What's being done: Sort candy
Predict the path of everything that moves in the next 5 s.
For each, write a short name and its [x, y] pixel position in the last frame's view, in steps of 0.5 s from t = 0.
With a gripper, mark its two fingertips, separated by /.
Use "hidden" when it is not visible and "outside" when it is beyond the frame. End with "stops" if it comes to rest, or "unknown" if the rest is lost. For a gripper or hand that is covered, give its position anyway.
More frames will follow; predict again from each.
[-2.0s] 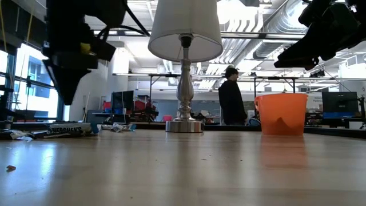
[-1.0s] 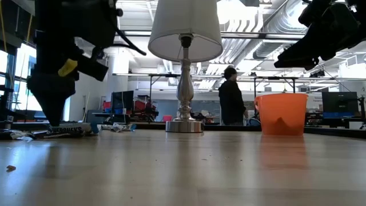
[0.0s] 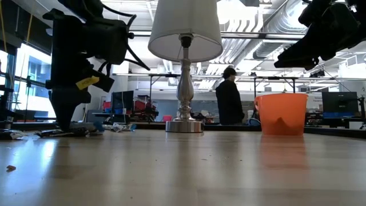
white Hershey's candy bar: [79, 128] [80, 128] [98, 130] [101, 132] [102, 132] [102, 131] [102, 131] [106, 129] [117, 123] [152, 76] [183, 30]
robot's left gripper: [67, 126]/[67, 126] [67, 126]/[67, 126] [81, 126]/[82, 127] [87, 125]/[89, 127] [94, 125]/[96, 127] [94, 125]/[97, 128] [85, 138]/[88, 141] [87, 140]/[87, 140] [114, 125]/[115, 125] [143, 98]/[144, 98] [177, 37]/[177, 35]

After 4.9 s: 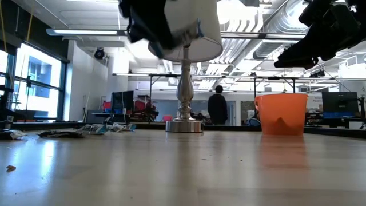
white Hershey's candy bar: [179, 38] [195, 9] [207, 7] [219, 7] [227, 6] [228, 3] [228, 2] [230, 3] [234, 8] [283, 47] [295, 62]
robot's left gripper: [173, 50]/[174, 49] [193, 20]/[194, 17] [208, 22]/[209, 20] [220, 25]/[222, 23] [226, 16]/[228, 13] [230, 9]/[231, 7] [230, 6]/[232, 4] [231, 10]/[233, 6] [212, 40]/[216, 34] [208, 43]/[212, 37] [208, 44]/[212, 38]
robot's right gripper: [278, 59]/[274, 65] [271, 41]/[270, 53] [269, 33]/[269, 48] [253, 2]/[248, 21] outside/[241, 6] outside outside outside outside [267, 42]/[268, 43] [281, 60]/[283, 61]

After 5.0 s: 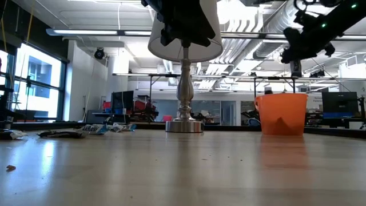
white Hershey's candy bar: [93, 130] [93, 130] [93, 130] [93, 130] [93, 130] [93, 130] [90, 129] [92, 128] [115, 129] stops
robot's left gripper: [209, 44]/[212, 38] [205, 46]/[209, 40] [179, 64]/[183, 59] [91, 100]/[91, 103] [88, 116]/[83, 119] [100, 121]/[96, 123] [89, 135]/[85, 137] [107, 125]/[106, 126] [112, 117]/[111, 118] [117, 120]/[118, 122] [105, 136]/[106, 137]
robot's right gripper: [281, 62]/[283, 62] [269, 80]/[273, 81] [267, 67]/[272, 73] [266, 43]/[266, 54] [272, 37]/[271, 50] stops

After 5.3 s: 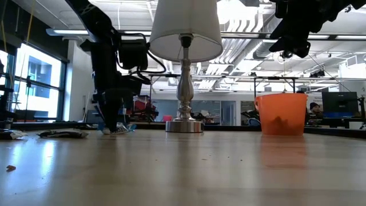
white Hershey's candy bar: [114, 129] [135, 85] [155, 41] [175, 5] [191, 3] [205, 0] [207, 0] [212, 4] [239, 29] [275, 62] hidden
robot's left gripper: [106, 137]/[106, 137] [123, 112]/[123, 112] [167, 40]/[167, 40] [176, 1]/[176, 1] [189, 0]/[189, 0] outside outside outside [143, 21]/[143, 21] [126, 41]/[126, 41] [130, 50]/[130, 50]
robot's right gripper: [271, 39]/[270, 50] [269, 41]/[269, 52] [237, 11]/[236, 25] outside outside outside outside outside [237, 21]/[237, 21] [274, 68]/[274, 68] [275, 87]/[278, 88]

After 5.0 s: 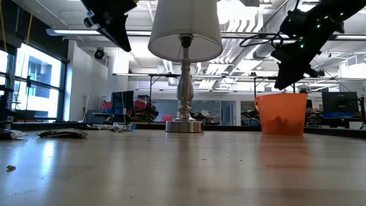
robot's left gripper: [130, 50]/[130, 50] [116, 75]/[116, 75] [102, 99]/[102, 99] [125, 97]/[127, 97] [129, 99]/[130, 100] [122, 103]/[125, 104] [117, 109]/[119, 110] [113, 112]/[114, 116] [114, 119]/[116, 122] [120, 118]/[122, 121] [122, 120]/[123, 123]
robot's right gripper: [274, 87]/[278, 89] [260, 71]/[262, 77] [259, 50]/[259, 57] [260, 46]/[260, 53] stops

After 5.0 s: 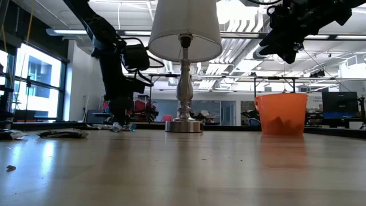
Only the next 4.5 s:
white and blue wrapped candy: [124, 128] [124, 128] [124, 128] [124, 127] [128, 123] [141, 87] [150, 52] [155, 35] [159, 23] [164, 11]
robot's left gripper: [122, 120]/[123, 123] [125, 119]/[125, 122] [122, 130]/[122, 134] [121, 134]/[121, 134] [130, 121]/[130, 121] [142, 83]/[142, 83] [149, 45]/[149, 45] outside stops
robot's right gripper: [260, 46]/[260, 53] [260, 46]/[260, 53] [260, 46]/[260, 53] [260, 46]/[260, 53] [260, 46]/[260, 53] [260, 46]/[260, 53] [260, 46]/[260, 53] [258, 52]/[259, 58] [257, 57]/[260, 62] [258, 61]/[262, 67]

